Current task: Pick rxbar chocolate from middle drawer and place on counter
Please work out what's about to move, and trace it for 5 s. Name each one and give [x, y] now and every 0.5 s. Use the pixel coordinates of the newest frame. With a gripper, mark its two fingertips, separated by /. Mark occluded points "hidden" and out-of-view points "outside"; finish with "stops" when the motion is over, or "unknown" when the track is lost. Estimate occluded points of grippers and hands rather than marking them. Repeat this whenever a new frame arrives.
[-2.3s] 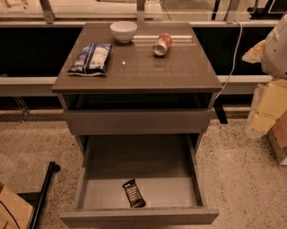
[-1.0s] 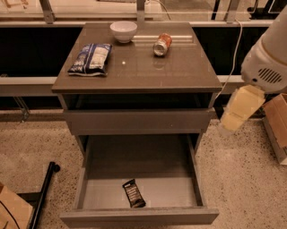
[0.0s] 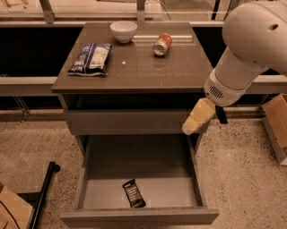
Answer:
robot gripper with yellow fingers: [186, 132]/[221, 99] [171, 139]/[210, 112] [156, 145]/[200, 125] [156, 145]/[200, 128] [148, 147]/[192, 134] [140, 153]/[186, 144] [137, 156]/[183, 148] [134, 159]/[179, 152] [124, 171]/[168, 170] [119, 173]/[163, 170] [111, 178]/[155, 175]

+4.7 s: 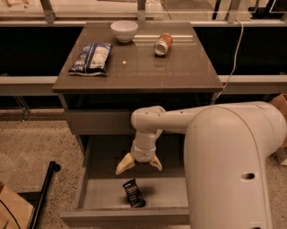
black rxbar chocolate bar: [134, 194] [134, 194] [134, 194] [134, 194] [134, 194] [134, 194] [134, 194] [134, 192] [136, 185] [141, 172] [151, 150]
robot gripper with yellow fingers: [117, 173]/[161, 170] [110, 179]/[153, 176] [108, 185]/[150, 184] [109, 192]/[149, 193] [112, 201]/[151, 198] [120, 203]/[148, 199] [127, 203]/[143, 200] [127, 199]/[142, 198] [130, 190]/[143, 190] [137, 178]/[149, 178] [147, 157]/[158, 157]

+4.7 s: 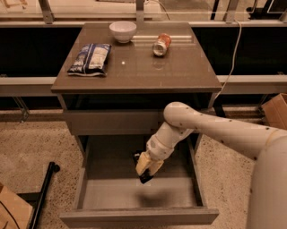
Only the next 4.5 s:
black rxbar chocolate bar: [143, 167] [155, 141] [167, 115] [177, 90] [183, 68] [175, 54] [169, 36] [163, 44] [158, 61] [154, 72]
robot gripper with yellow fingers: [139, 174]/[151, 174] [151, 149]/[161, 149] [164, 124]/[172, 123] [173, 100]/[180, 99] [178, 80]/[184, 80] [171, 66]/[178, 65] [166, 48]/[173, 48] [161, 52]/[170, 50] [158, 57]/[172, 54] [157, 61]/[173, 56]

